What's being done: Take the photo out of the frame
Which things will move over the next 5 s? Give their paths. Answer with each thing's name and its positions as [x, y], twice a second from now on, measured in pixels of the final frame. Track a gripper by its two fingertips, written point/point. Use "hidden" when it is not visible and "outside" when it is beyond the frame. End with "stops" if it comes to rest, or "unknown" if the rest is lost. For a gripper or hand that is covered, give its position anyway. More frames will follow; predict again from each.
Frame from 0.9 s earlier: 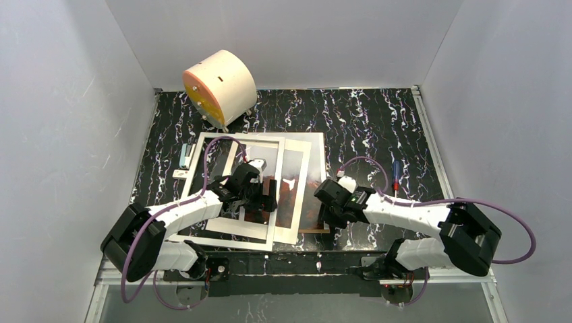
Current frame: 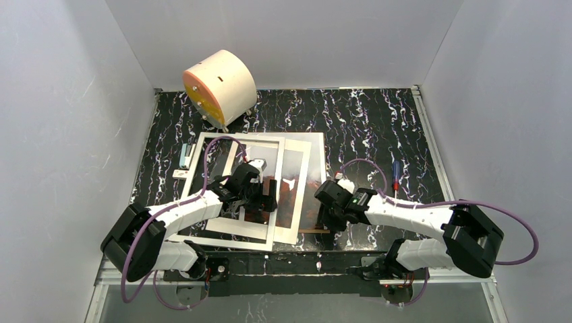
autumn forest photo: [286, 180] [286, 180] [285, 179] [280, 176] stops
robot's right gripper: [317, 223]/[328, 227] [318, 225]/[329, 228] [317, 222]/[328, 227] [306, 211]/[317, 216] [300, 198]/[310, 203] [315, 184]/[326, 189] [312, 161]/[322, 164] [300, 126]/[309, 126] [299, 127]/[309, 126] [306, 129]/[315, 129] [304, 128]/[310, 128]

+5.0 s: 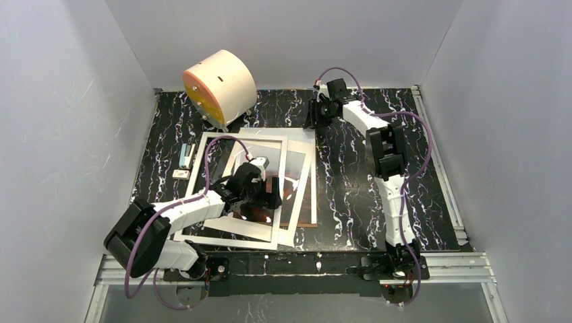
autumn forest photo: [277, 175] [277, 175] [277, 176] [277, 176] [277, 175] [278, 173] [295, 162] [319, 133] [309, 123] [297, 153] [286, 184]
robot's left gripper: [259, 199]/[281, 202] [260, 198]/[281, 201] [259, 198]/[281, 201] [259, 198]/[281, 201] [259, 198]/[281, 201] [259, 198]/[281, 201] [253, 195]/[277, 198] [242, 183]/[268, 184] [214, 175]/[242, 170] [210, 169]/[238, 164] [213, 168]/[242, 164]
robot's right gripper: [304, 128]/[310, 128] [299, 135]/[303, 135] [306, 136]/[311, 139] [306, 142]/[309, 145] [305, 161]/[308, 163] [304, 177]/[304, 177] [320, 162]/[320, 162] [336, 122]/[336, 122] [318, 106]/[318, 106] [316, 175]/[316, 175] [322, 165]/[338, 170]

